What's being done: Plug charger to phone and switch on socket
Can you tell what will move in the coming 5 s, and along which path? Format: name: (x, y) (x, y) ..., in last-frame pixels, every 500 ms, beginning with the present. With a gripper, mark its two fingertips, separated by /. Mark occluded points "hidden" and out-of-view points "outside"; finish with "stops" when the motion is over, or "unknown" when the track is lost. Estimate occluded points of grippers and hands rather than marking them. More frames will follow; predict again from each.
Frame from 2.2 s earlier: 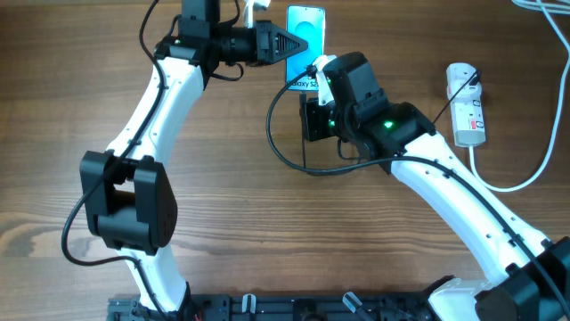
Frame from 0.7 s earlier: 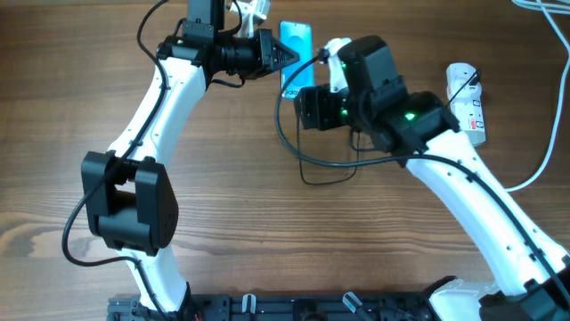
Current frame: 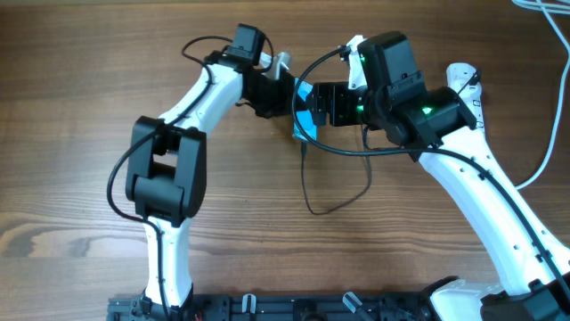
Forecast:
blue-screen smartphone: (304, 110) (310, 129) (308, 129) stops
robot's left gripper: (306, 108)/(306, 108) (312, 125)/(313, 125) (308, 124)/(311, 124) (289, 126)/(307, 124) (258, 116)/(290, 111) (205, 66)/(247, 53) stops
robot's right gripper: (309, 100)/(350, 97) (309, 106)/(354, 103) (317, 107)/(362, 104) (329, 101)/(377, 100) (388, 86)/(436, 100) (514, 84)/(547, 122) (500, 102)/(533, 132) (487, 98)/(518, 125) (481, 103)/(512, 130) (479, 102)/(510, 129) (476, 105)/(507, 131)

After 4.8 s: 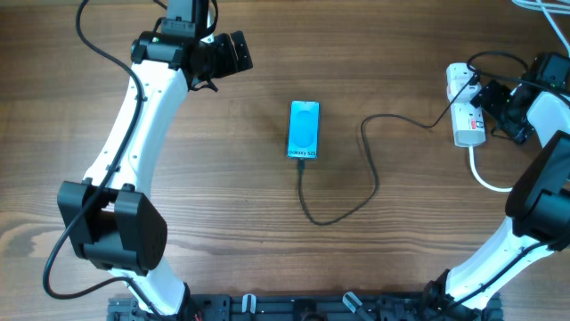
robot's right gripper: (476, 103)/(508, 128) (490, 109)/(525, 139) (479, 111)/(520, 141) (467, 137)/(509, 166) (459, 137)/(499, 166) (431, 156)/(477, 166) (418, 161)/(470, 158) (404, 167)/(454, 160) stops

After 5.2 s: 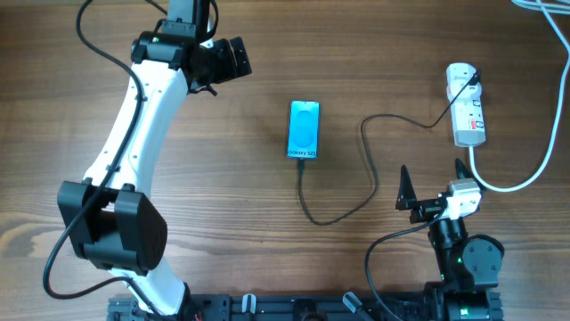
robot's left gripper: (203, 78)/(245, 65) (189, 99)/(232, 86) (154, 141)/(196, 124) (149, 164)/(191, 154) (151, 166)/(193, 160) (153, 165)/(199, 164) (142, 174)/(188, 167) (142, 172)/(190, 168) stops

